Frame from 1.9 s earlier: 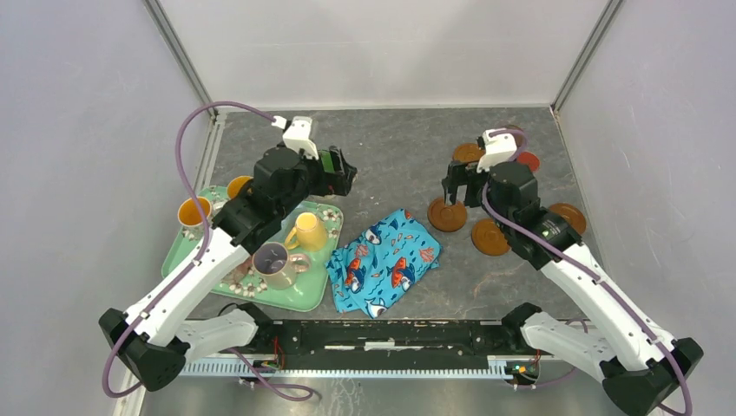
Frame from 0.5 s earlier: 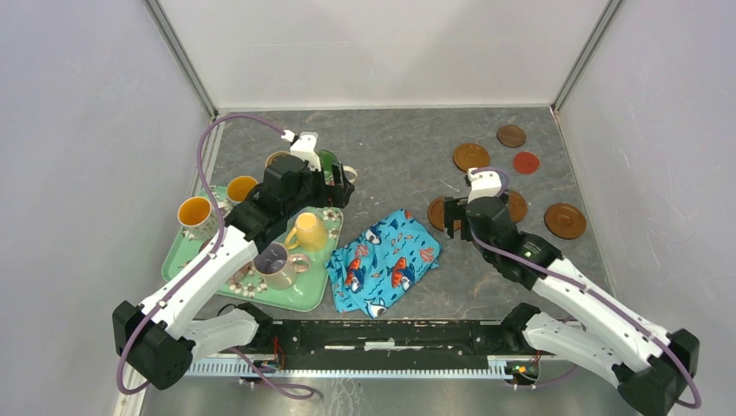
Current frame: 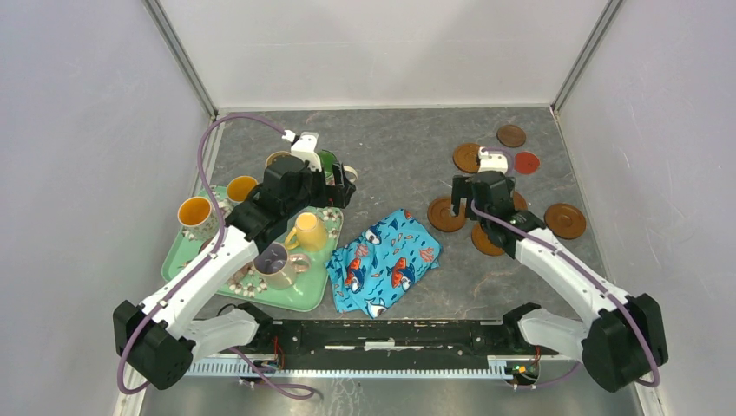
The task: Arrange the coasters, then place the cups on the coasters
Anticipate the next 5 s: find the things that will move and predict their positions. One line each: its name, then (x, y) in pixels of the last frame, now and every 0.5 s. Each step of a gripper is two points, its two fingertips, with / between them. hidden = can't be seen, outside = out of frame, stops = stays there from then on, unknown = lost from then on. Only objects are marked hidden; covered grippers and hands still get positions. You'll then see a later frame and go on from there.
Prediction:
large brown wooden coaster: (470, 157) (470, 157) (470, 157) (469, 157) (462, 155) (451, 152) (441, 150) stops
robot's right gripper: (456, 201)/(490, 201) (457, 175)/(488, 178) (461, 165)/(490, 171) (459, 163)/(486, 169) (454, 153)/(481, 160) (438, 140)/(463, 147) (441, 139)/(468, 144) (483, 127)/(511, 135) (479, 128)/(505, 135) (475, 133)/(500, 140) (457, 139)/(482, 144)

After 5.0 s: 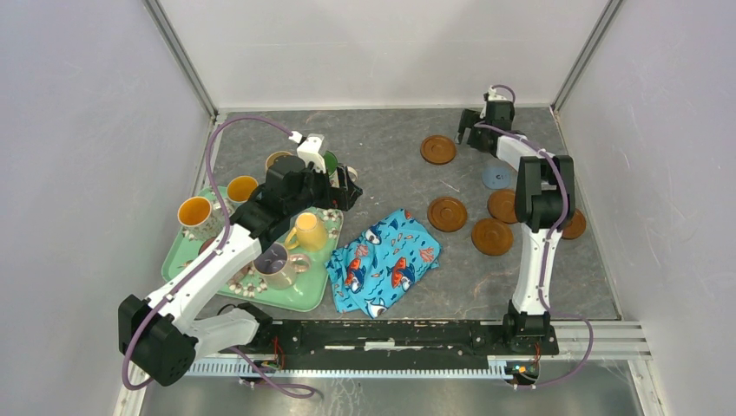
small red coaster: hidden hidden hidden hidden (526, 163) (526, 163) (526, 163) (519, 155) (510, 148) (509, 147) hidden
robot's right gripper: (456, 139)/(481, 144) (450, 148)/(476, 152) (449, 150)/(476, 154) (453, 153)/(480, 157) (475, 150)/(504, 156) (516, 159)/(542, 174) (513, 157)/(537, 172) (507, 146)/(530, 160) (495, 141)/(518, 154) (497, 148)/(521, 161) (492, 157)/(521, 167)

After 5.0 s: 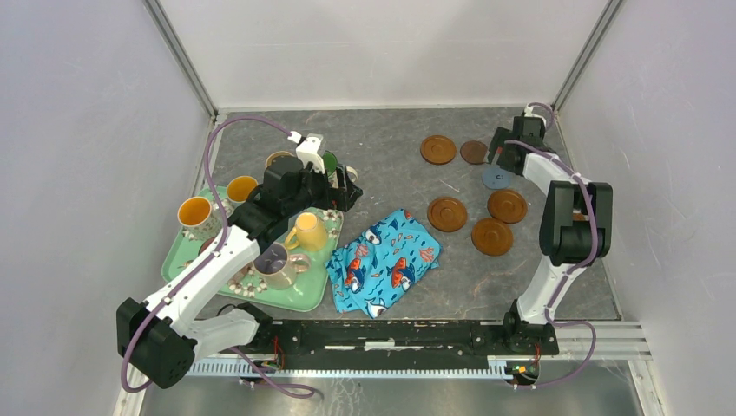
robot's right gripper: (492, 160)/(521, 170) (489, 163)/(517, 172) (488, 168)/(516, 176) (487, 168)/(514, 177) (483, 170)/(510, 177) (479, 175)/(509, 177) (484, 177)/(514, 179) (501, 170)/(532, 174) (491, 170)/(522, 173) (489, 179)/(520, 181) (497, 174)/(527, 177)

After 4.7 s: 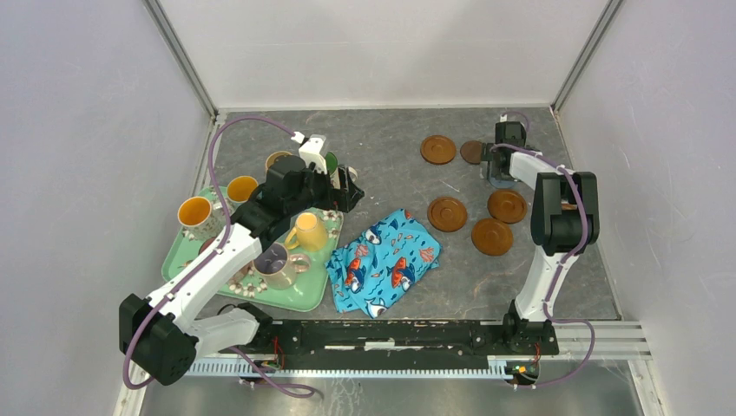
small blue coaster: (503, 177) (504, 177) (504, 177) (504, 177) (510, 176) (517, 176) stops
robot's left gripper: (335, 187)/(363, 193) (335, 187)/(363, 193) (335, 187)/(363, 193) (335, 187)/(363, 193) (335, 187)/(363, 193) (335, 187)/(363, 193) (335, 187)/(363, 193) (334, 186)/(361, 192) (331, 185)/(360, 190) (327, 185)/(356, 190) (314, 187)/(344, 192)
robot's right gripper: (491, 177)/(522, 179) (500, 175)/(531, 178) (486, 173)/(516, 174) (487, 175)/(517, 175) (500, 175)/(530, 178) (505, 176)/(535, 180) (504, 172)/(535, 177) (459, 198)/(490, 197) (448, 224)/(479, 221) (447, 217)/(478, 214) (440, 204)/(469, 201)

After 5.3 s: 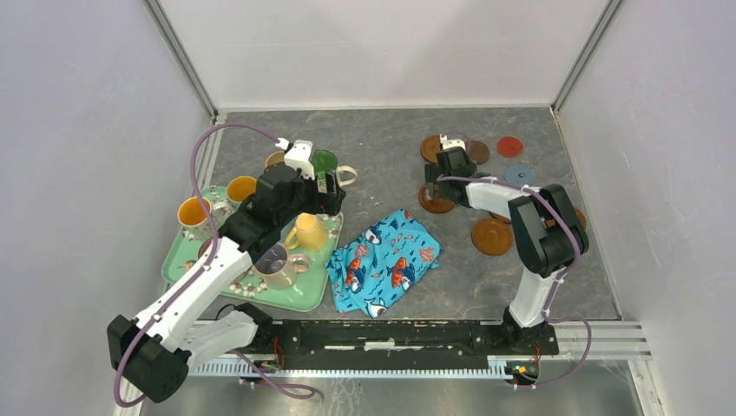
large brown wooden coaster: (507, 206) (507, 206) hidden hidden hidden (507, 206) (499, 201) (491, 197) (484, 193) stops
robot's left gripper: (312, 186)/(343, 192) (311, 186)/(342, 191) (314, 187)/(345, 193) (322, 190)/(351, 198) (332, 179)/(360, 186) stops
robot's right gripper: (435, 192)/(465, 190) (435, 189)/(465, 187) (444, 184)/(474, 183) (480, 207)/(512, 212) (501, 211)/(532, 221) (510, 207)/(541, 220) (505, 205)/(536, 215) (482, 192)/(512, 198) (482, 190)/(512, 196) (486, 185)/(517, 191) (493, 200)/(525, 207)

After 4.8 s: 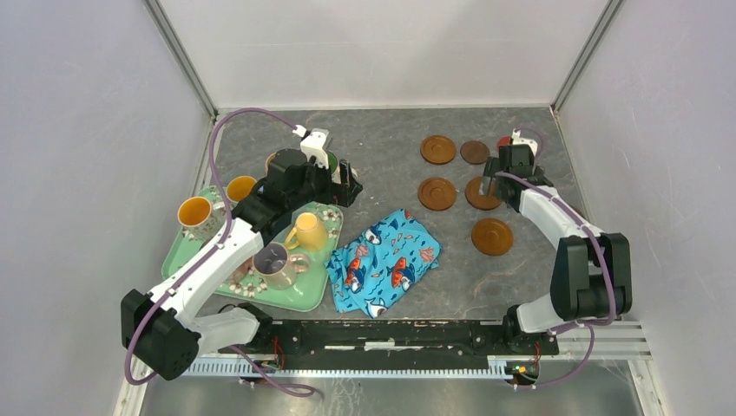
small blue coaster: hidden hidden (519, 176) (519, 176) (520, 179) (524, 185) (527, 190) stops
large brown wooden coaster: (565, 221) hidden hidden hidden hidden hidden (565, 221) (565, 221) (567, 209) (569, 183) (560, 161)
robot's right gripper: (490, 190)/(522, 197) (507, 199)/(538, 211) (514, 155)/(542, 168) (515, 159)/(542, 172) (520, 165)/(547, 178) (524, 179)/(552, 192) (532, 170)/(560, 186) (541, 198)/(563, 220) (549, 186)/(568, 210) (553, 158)/(572, 179) (535, 126)/(555, 145)

